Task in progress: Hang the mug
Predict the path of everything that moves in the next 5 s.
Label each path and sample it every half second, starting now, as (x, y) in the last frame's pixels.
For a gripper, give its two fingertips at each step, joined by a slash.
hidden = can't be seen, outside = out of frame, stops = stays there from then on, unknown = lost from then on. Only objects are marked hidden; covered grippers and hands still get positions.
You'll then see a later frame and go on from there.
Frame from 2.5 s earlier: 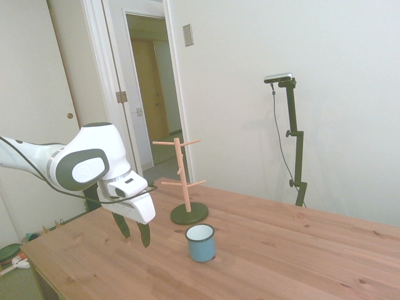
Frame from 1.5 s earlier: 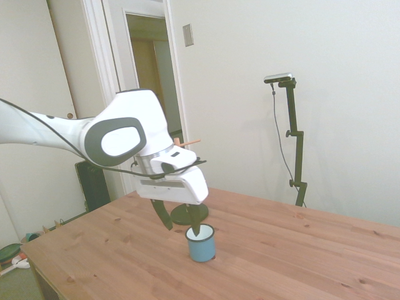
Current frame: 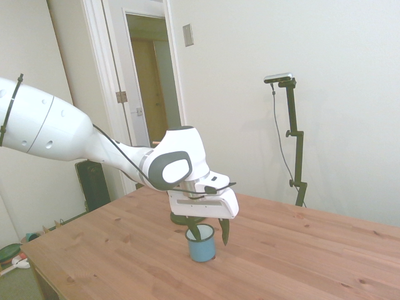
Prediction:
blue enamel mug: (201, 243) (201, 243) (201, 243) (201, 243) (202, 230) (203, 212) (205, 197) (215, 182) (223, 177) (215, 174) (211, 172)
robot gripper: (199, 241)/(225, 246) (200, 246)/(226, 253) (207, 244)/(223, 249) (211, 246)/(217, 250) (212, 231)/(218, 234) (214, 213)/(220, 213) (217, 196)/(223, 195) (228, 178)/(234, 177) (235, 171)/(241, 169) (226, 168)/(232, 166) (222, 166)/(227, 164)

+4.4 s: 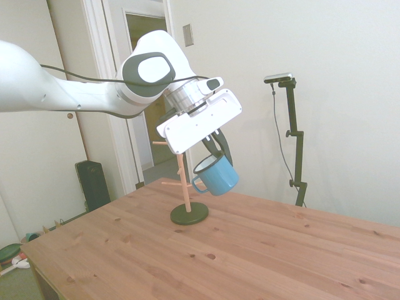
blue enamel mug: (216, 174) (212, 172) (206, 170) (201, 167) (196, 164) stops
robot gripper: (227, 168)/(233, 166) (223, 167)/(229, 165) (217, 164)/(222, 163) (211, 161)/(216, 160) (205, 159)/(209, 157) (204, 160)/(209, 159) (202, 162)/(206, 161) stops

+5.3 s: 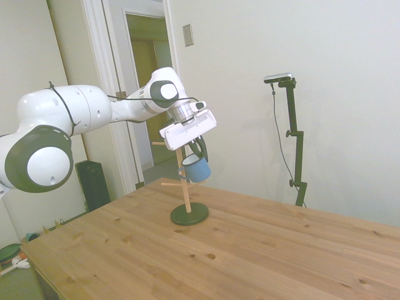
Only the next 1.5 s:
blue enamel mug: (196, 167) (183, 185) stops
robot gripper: (202, 163)/(208, 162) (203, 162)/(212, 157) (198, 161)/(214, 151) (187, 151)/(208, 139)

